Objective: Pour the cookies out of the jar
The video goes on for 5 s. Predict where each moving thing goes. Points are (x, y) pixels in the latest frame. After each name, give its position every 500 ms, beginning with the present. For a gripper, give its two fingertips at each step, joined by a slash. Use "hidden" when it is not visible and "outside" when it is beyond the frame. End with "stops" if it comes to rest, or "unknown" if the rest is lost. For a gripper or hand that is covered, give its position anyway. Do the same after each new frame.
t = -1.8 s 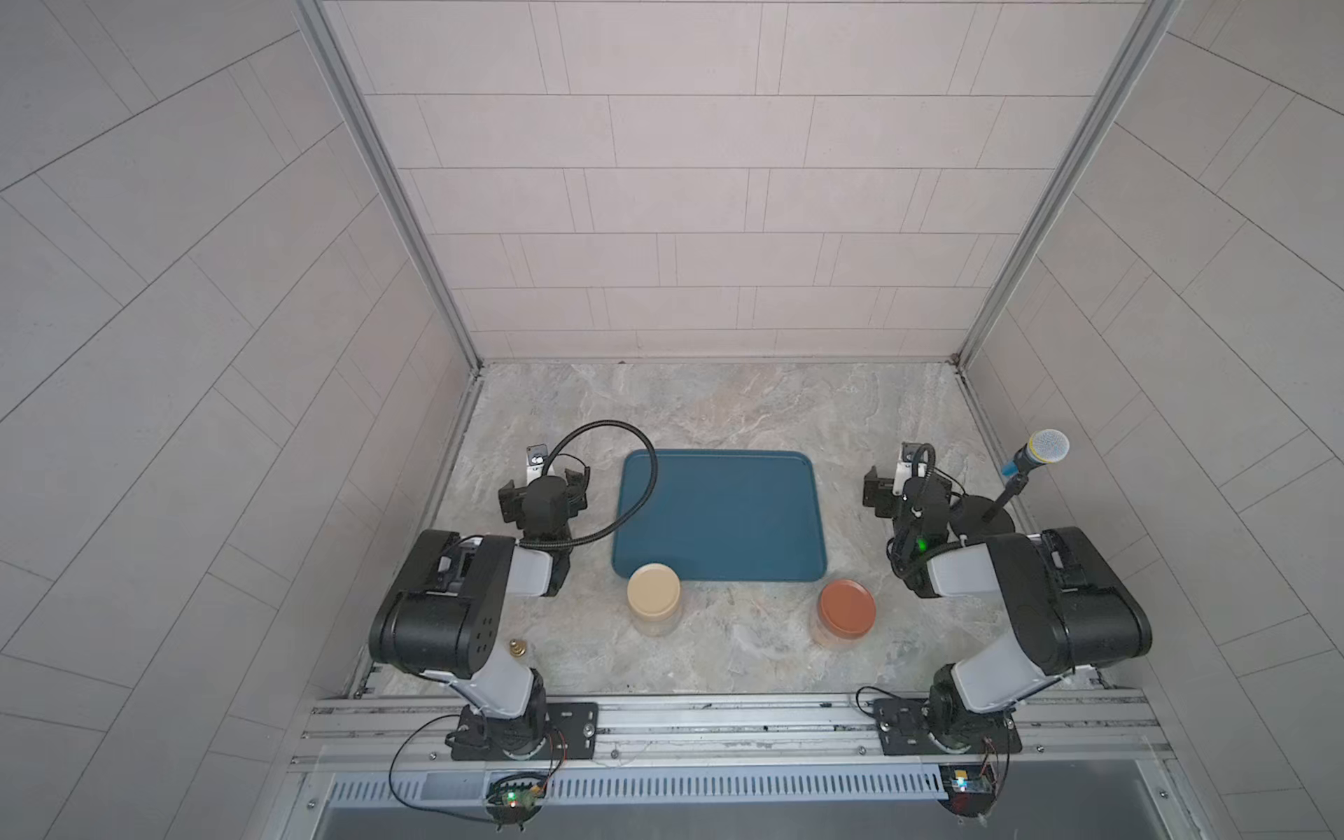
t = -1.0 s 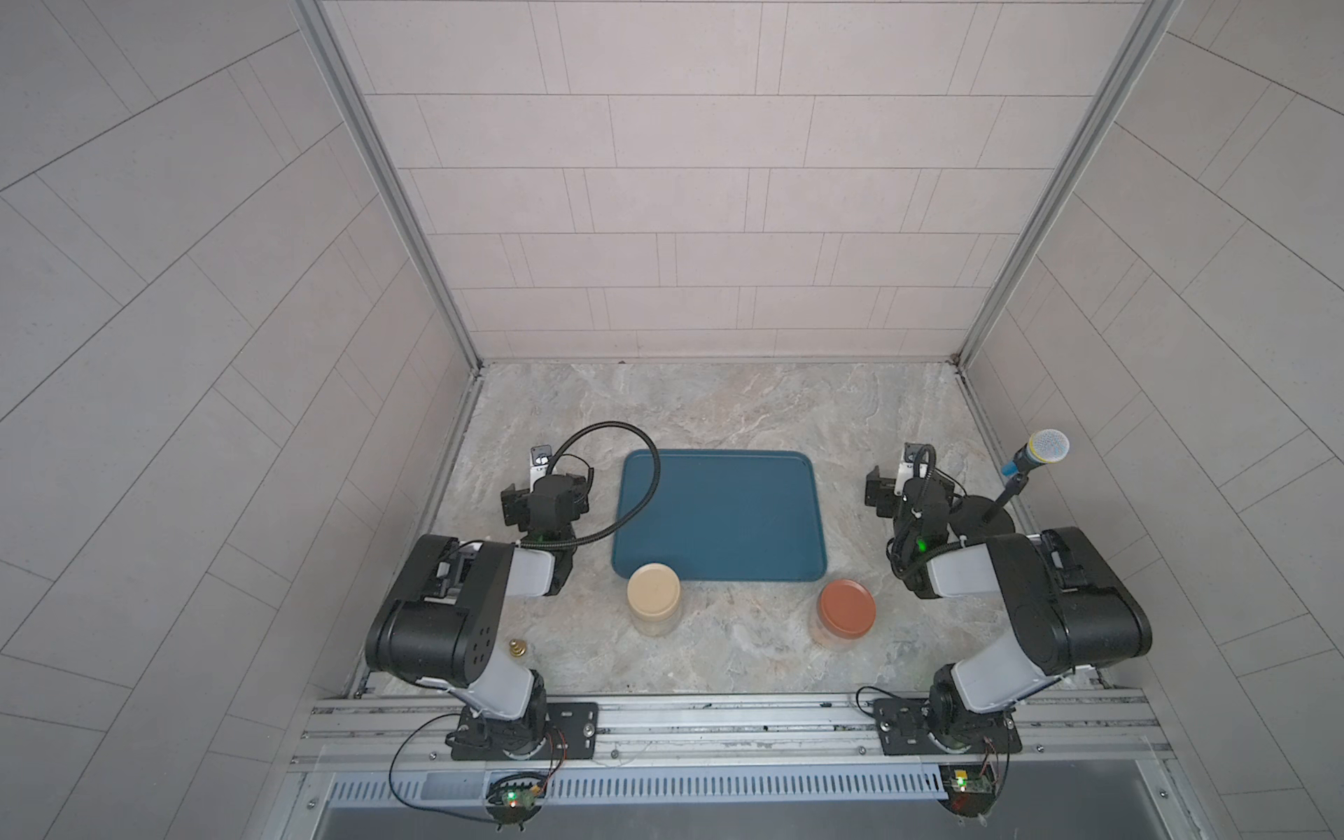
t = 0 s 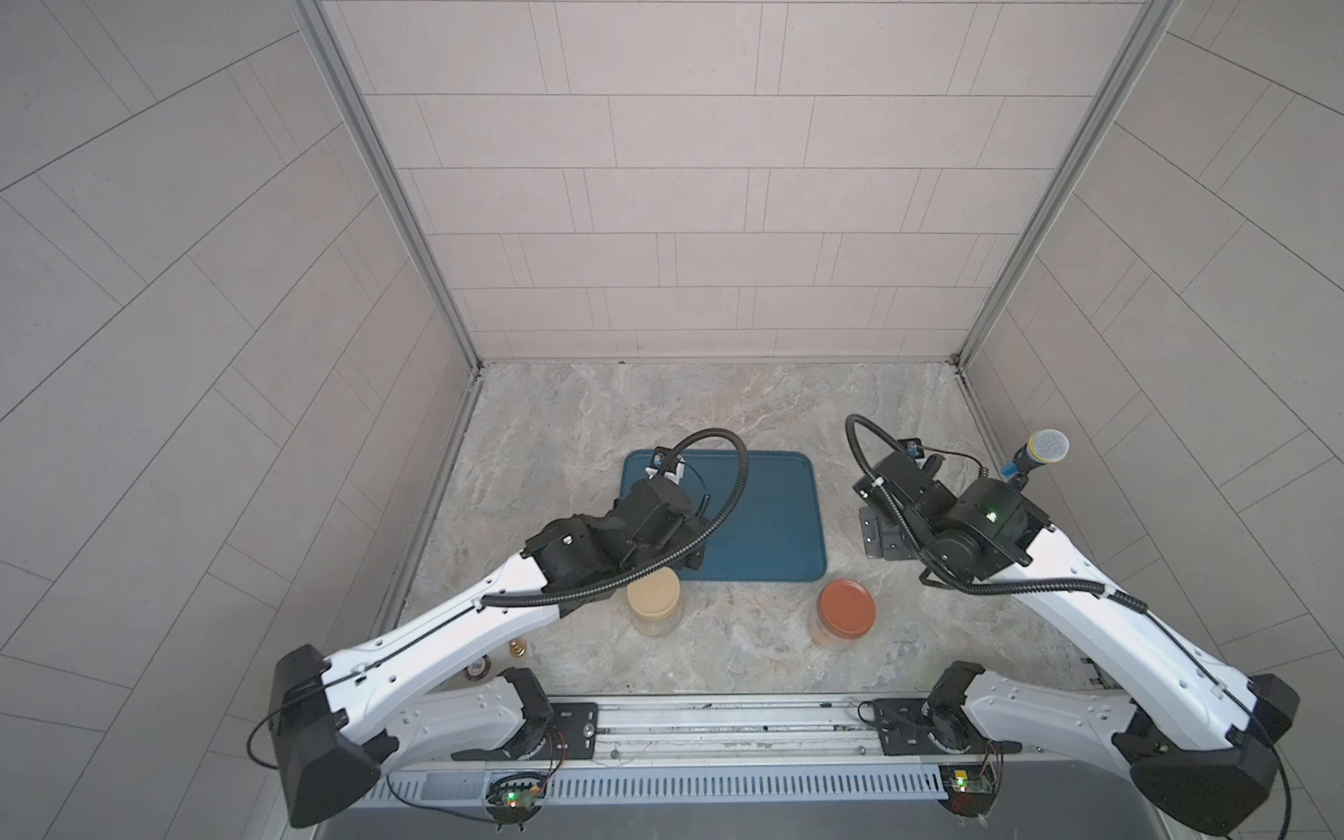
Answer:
clear cookie jar: (842, 615) (842, 615) (842, 615) (842, 615) hidden hidden (820, 522) (791, 517) (771, 512) (762, 507) (758, 504)
red-brown jar lid: (846, 609) (846, 609) (846, 609) (846, 609) hidden hidden hidden (812, 507) (795, 499) (786, 493) (779, 488)
left gripper: (647, 550)/(695, 559) (642, 553)/(690, 561) (638, 555)/(685, 563) (637, 558)/(683, 564) (648, 548)/(685, 559) (672, 517)/(685, 540) (697, 491)/(689, 526) (724, 503)/(741, 537) (732, 510)/(772, 543) stops
right gripper: (867, 546)/(920, 550) (840, 589)/(894, 582) (822, 620)/(877, 603) (819, 629)/(875, 607) (819, 609)/(867, 594) (818, 555)/(851, 563) (809, 510)/(832, 534) (775, 504)/(805, 525) (756, 497)/(791, 518) (746, 491)/(785, 513) (740, 487)/(780, 509)

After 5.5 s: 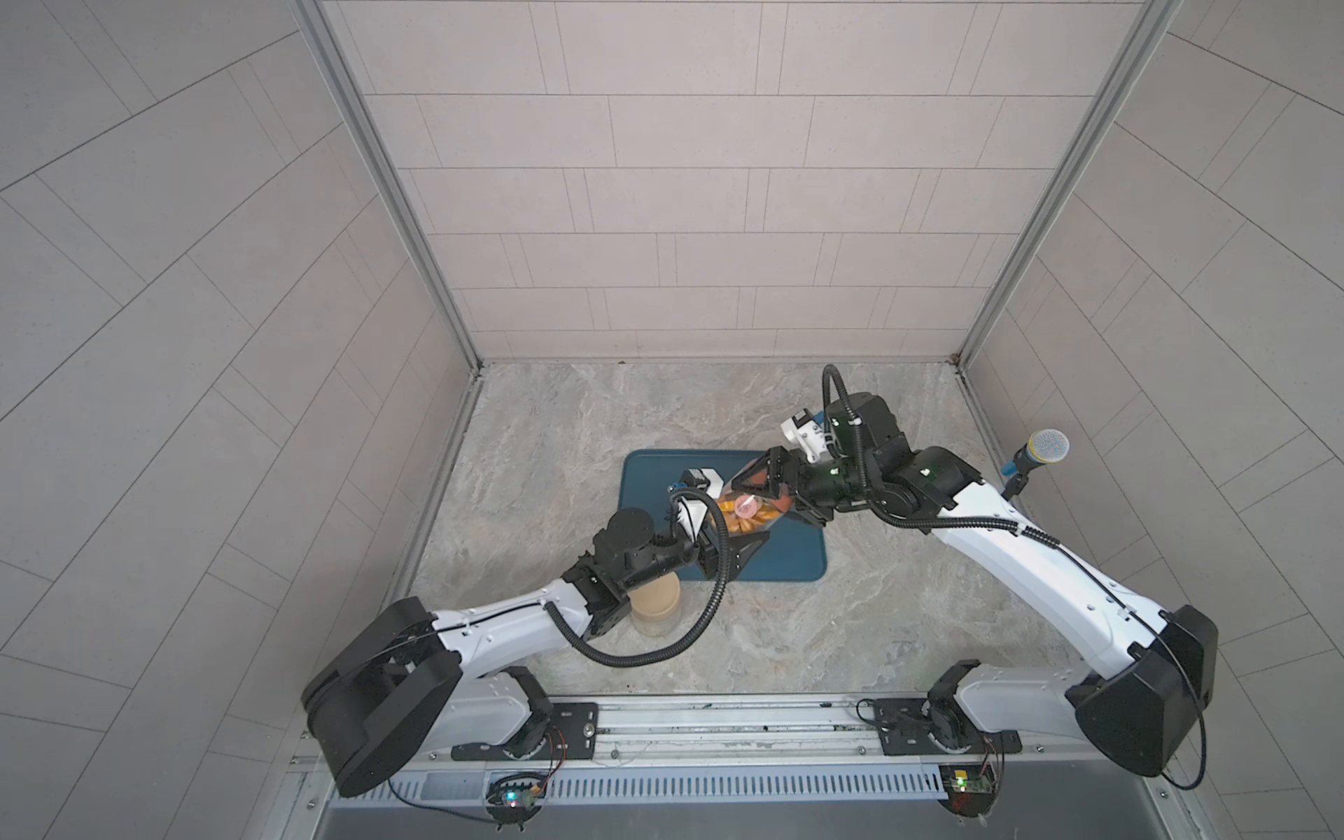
clear cookie jar: (754, 502) (729, 493) (731, 496) (737, 500) (741, 502) (740, 502) (735, 500) stops
red-brown jar lid: (773, 483) (746, 470) (746, 468) (749, 472) (751, 475) (750, 475) (746, 477) stops
pink round cookie: (746, 506) hidden (733, 500) (739, 504) (741, 506) (736, 506) (725, 504) stops
right gripper: (733, 483)/(775, 506) (716, 496)/(741, 485) (716, 479)/(746, 485) (719, 484)/(749, 482) (720, 487)/(751, 481) (722, 481)/(753, 481) (746, 454)/(769, 477) (734, 455)/(760, 480) (721, 454)/(755, 480) (714, 459)/(753, 480) (712, 462)/(746, 480)

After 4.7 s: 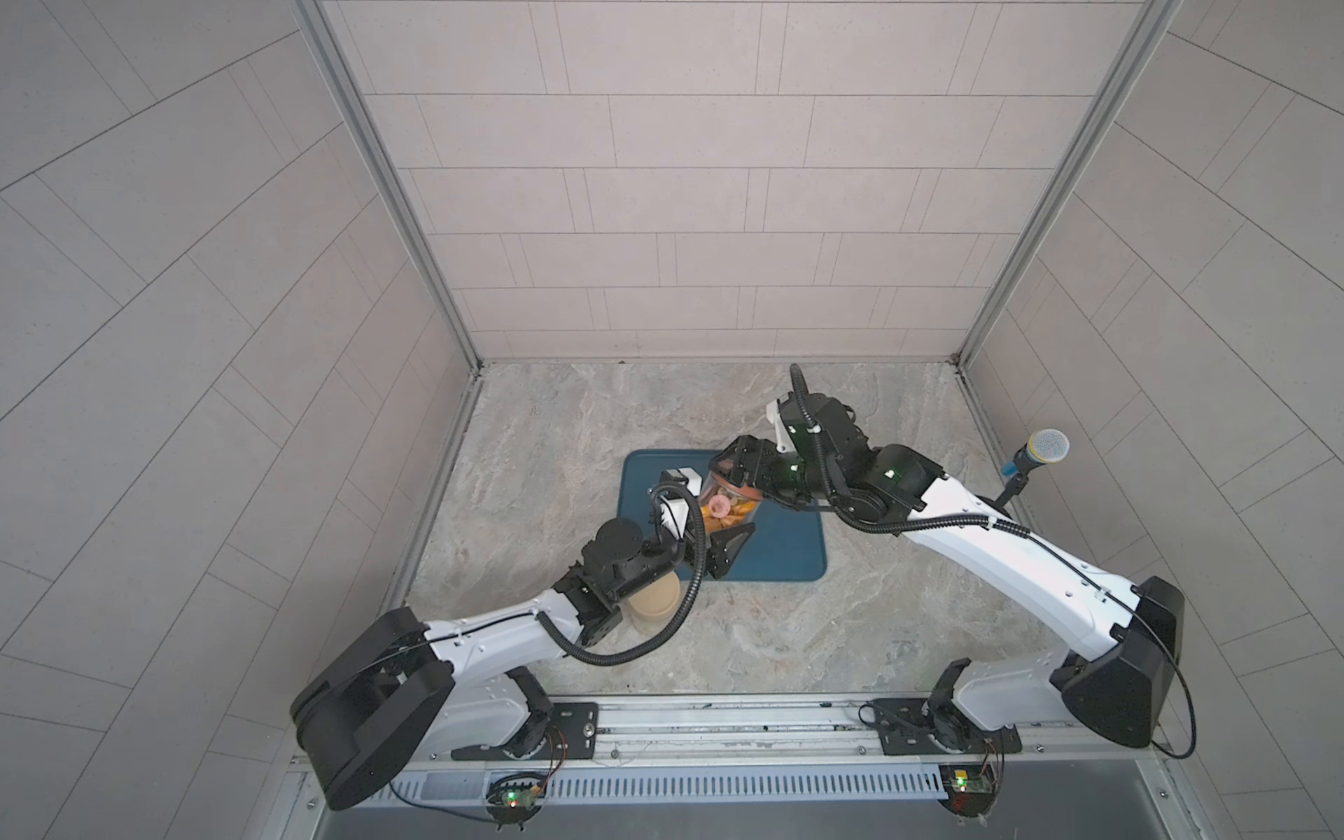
clear cookie jar: (729, 500) (725, 498) (727, 496) (687, 481) (712, 509) stops
red-brown jar lid: (741, 475) (737, 470) (739, 466) (695, 456) (722, 486) (722, 487) (720, 485) (716, 481) (716, 476) (722, 469) (728, 463)
pink round cookie: (718, 504) (714, 498) (714, 496) (682, 489) (706, 517) (707, 516) (706, 513) (702, 512) (698, 508) (698, 502) (699, 496)
left gripper: (706, 502)/(754, 525) (706, 500)/(752, 521) (708, 500)/(754, 521) (664, 483)/(718, 502) (689, 510)/(737, 533) (689, 510)/(737, 533) (689, 508)/(735, 531) (685, 506)/(733, 529) (686, 506)/(732, 526) (696, 505)/(734, 524) (706, 504)/(736, 522)
right gripper: (712, 462)/(752, 481) (712, 462)/(741, 479) (712, 458)/(741, 475) (746, 460)/(773, 485) (720, 461)/(750, 486) (700, 466)/(741, 488) (695, 466)/(737, 489) (693, 466)/(733, 487) (693, 464)/(729, 482) (702, 460)/(731, 474) (712, 455)/(732, 465)

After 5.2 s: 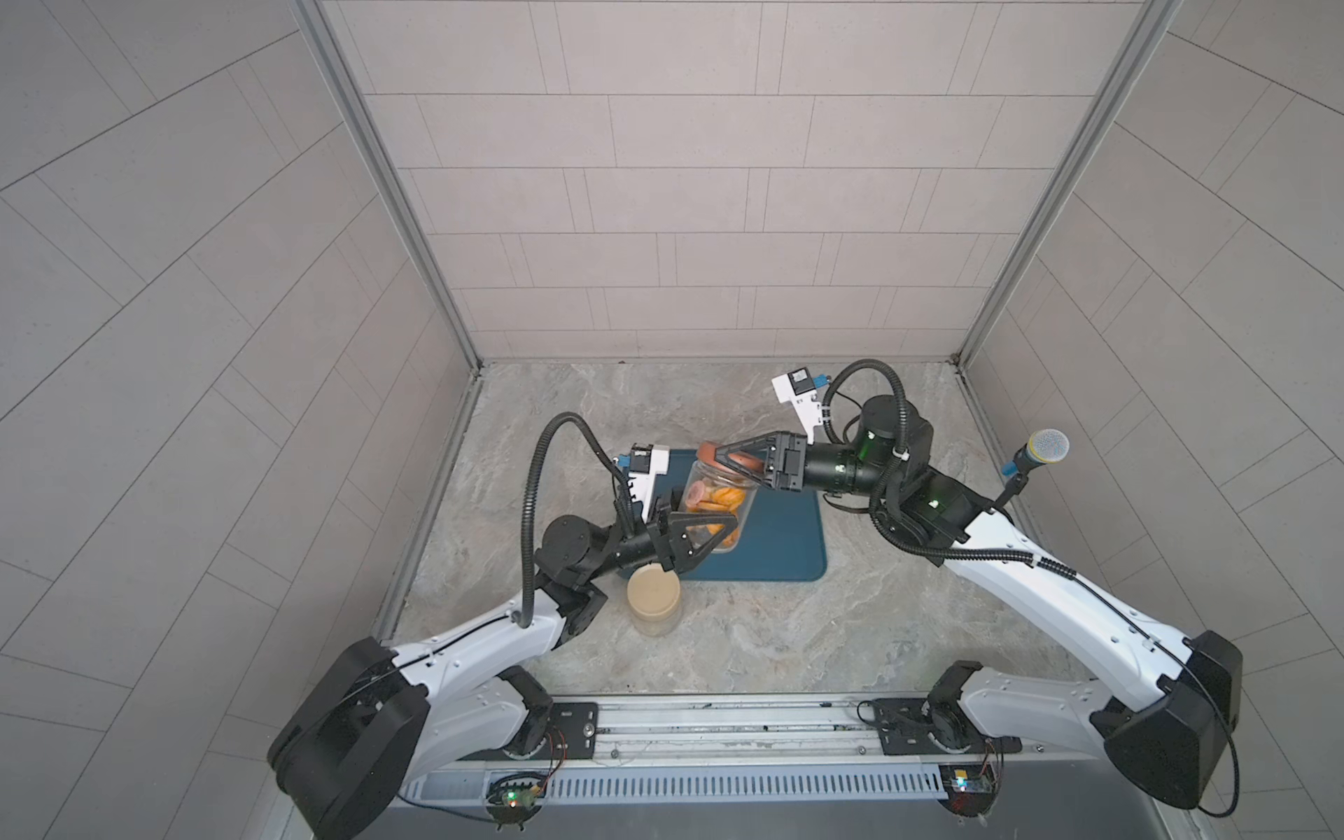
clear cookie jar: (716, 500) (711, 508) (697, 510) (697, 511) (696, 512) (698, 512) (718, 512) (741, 520) (750, 522) stops
red-brown jar lid: (731, 460) hidden hidden hidden hidden (863, 548) stops
left gripper: (710, 504)/(737, 521) (707, 509)/(735, 531) (697, 510)/(727, 535) (697, 510)/(726, 535) (696, 510)/(725, 535) (697, 509)/(728, 534) (709, 504)/(746, 531) (736, 507)/(764, 539) (748, 507)/(770, 543) stops
right gripper: (716, 454)/(733, 462) (783, 483)/(801, 493) (861, 535)/(882, 544) (853, 533)/(883, 543) (844, 530)/(885, 542) (849, 524)/(888, 529) (886, 529)/(894, 500) stops

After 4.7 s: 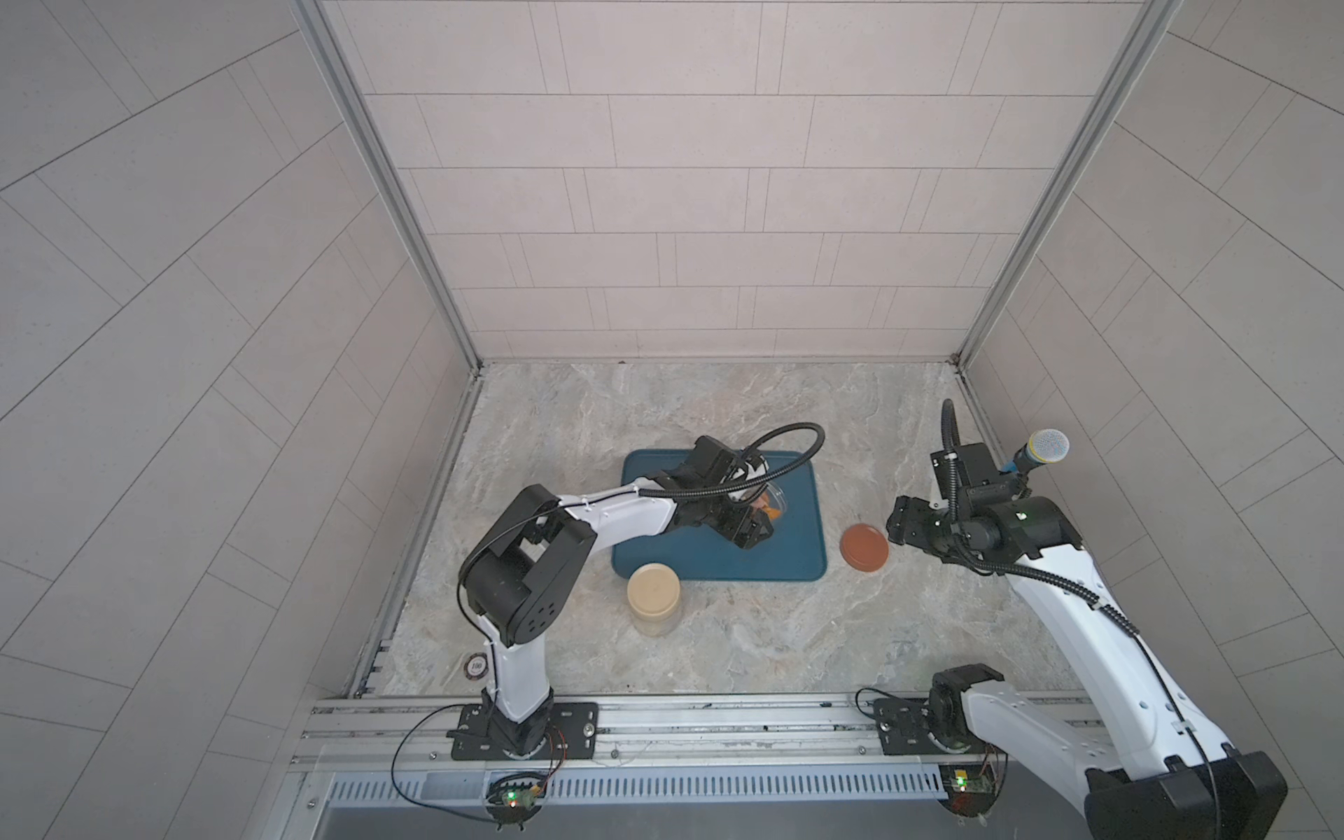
left gripper: (756, 496)/(771, 531) (752, 510)/(764, 550) (739, 510)/(769, 542) (739, 523)/(785, 544) (734, 532)/(784, 518) (755, 542)/(796, 505) (756, 538)/(793, 495) (771, 532)/(790, 479) (767, 521)/(788, 471) (743, 523)/(797, 516) (739, 519)/(786, 533)

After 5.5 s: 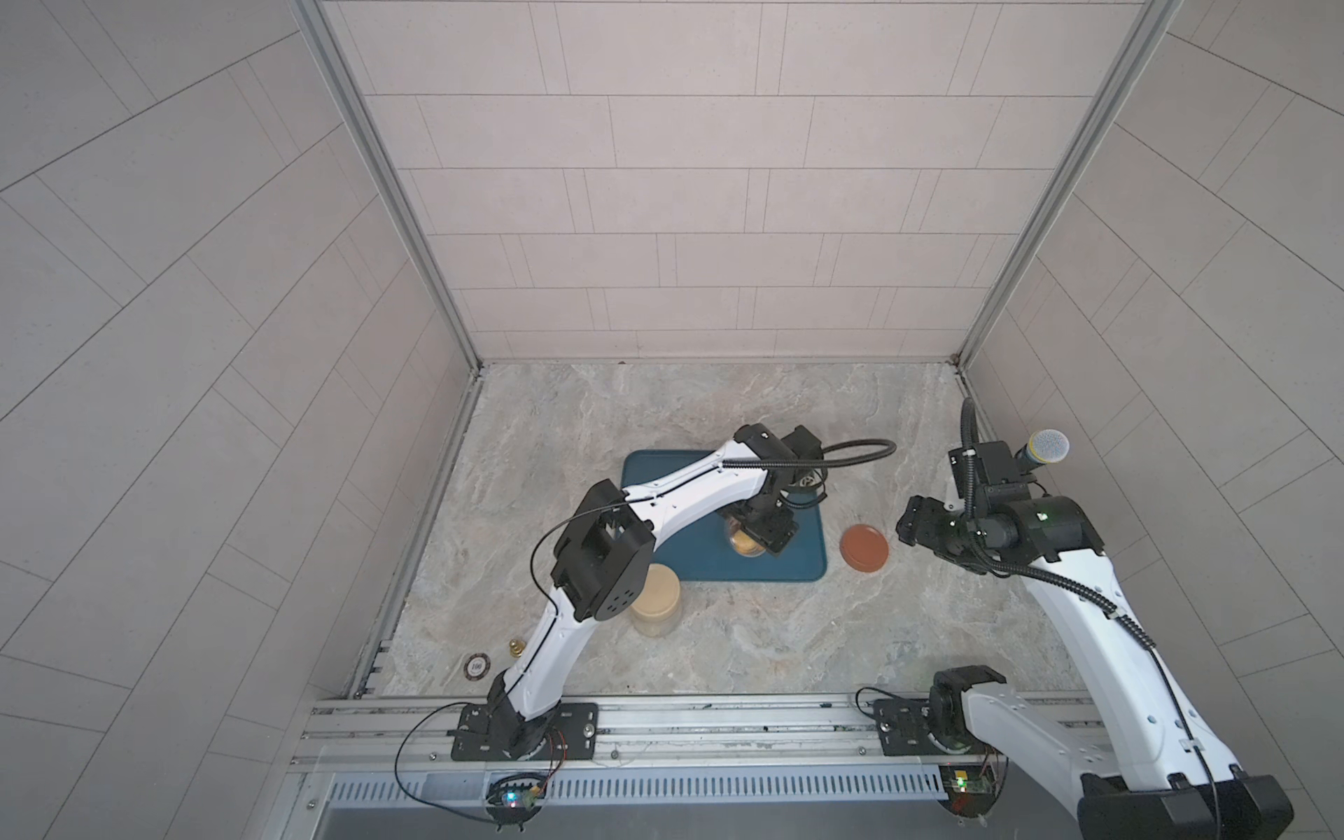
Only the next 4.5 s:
left gripper: (735, 514)/(775, 550) (735, 527)/(779, 559) (741, 554)/(781, 519) (752, 552)/(793, 505) (757, 568)/(796, 520) (746, 570)/(790, 524) (752, 552)/(796, 511) (733, 543)/(787, 546) (732, 531)/(759, 575) (729, 521)/(756, 567)

